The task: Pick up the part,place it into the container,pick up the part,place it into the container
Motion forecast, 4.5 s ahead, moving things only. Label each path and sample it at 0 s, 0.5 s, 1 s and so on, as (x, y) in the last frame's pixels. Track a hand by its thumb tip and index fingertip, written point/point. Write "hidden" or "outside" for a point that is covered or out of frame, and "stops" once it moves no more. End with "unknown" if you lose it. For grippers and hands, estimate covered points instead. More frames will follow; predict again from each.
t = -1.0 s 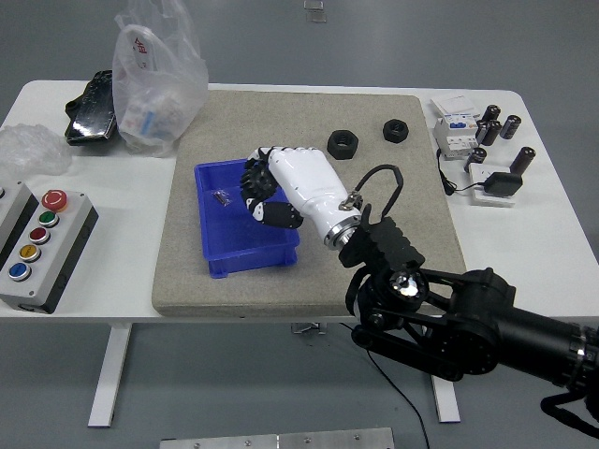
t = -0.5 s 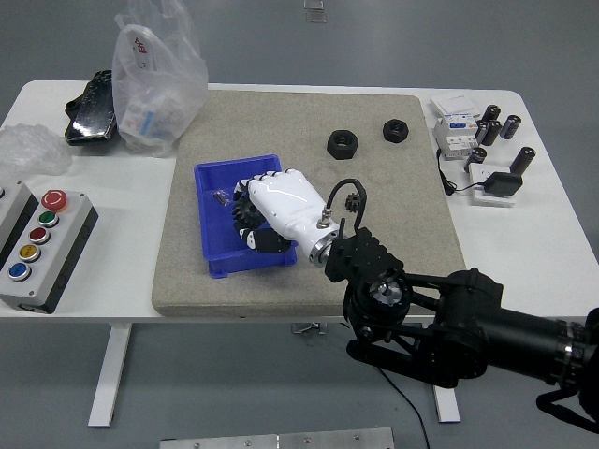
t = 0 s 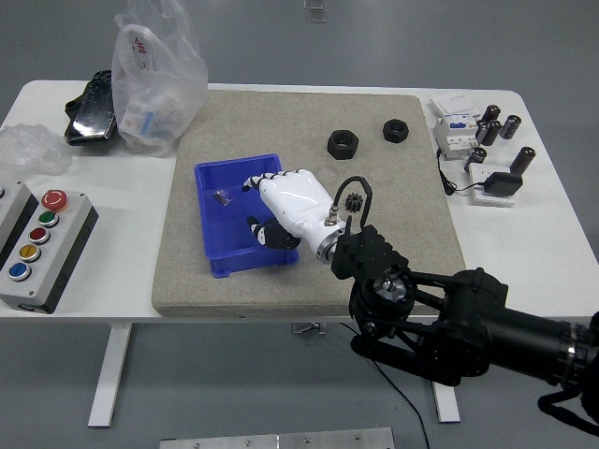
small black gear: (354, 202) (354, 202) hidden (353, 198) (317, 193) (267, 202) (261, 215) (256, 220) stops
white and black robot hand: (250, 220)/(243, 189) (306, 174)/(318, 126) (333, 205)/(346, 169) (343, 209)/(349, 188) (312, 201)/(313, 181) (265, 208)/(261, 186) (266, 208)/(259, 187) (298, 173)/(301, 139) (402, 163)/(405, 140) (519, 158)/(508, 124)

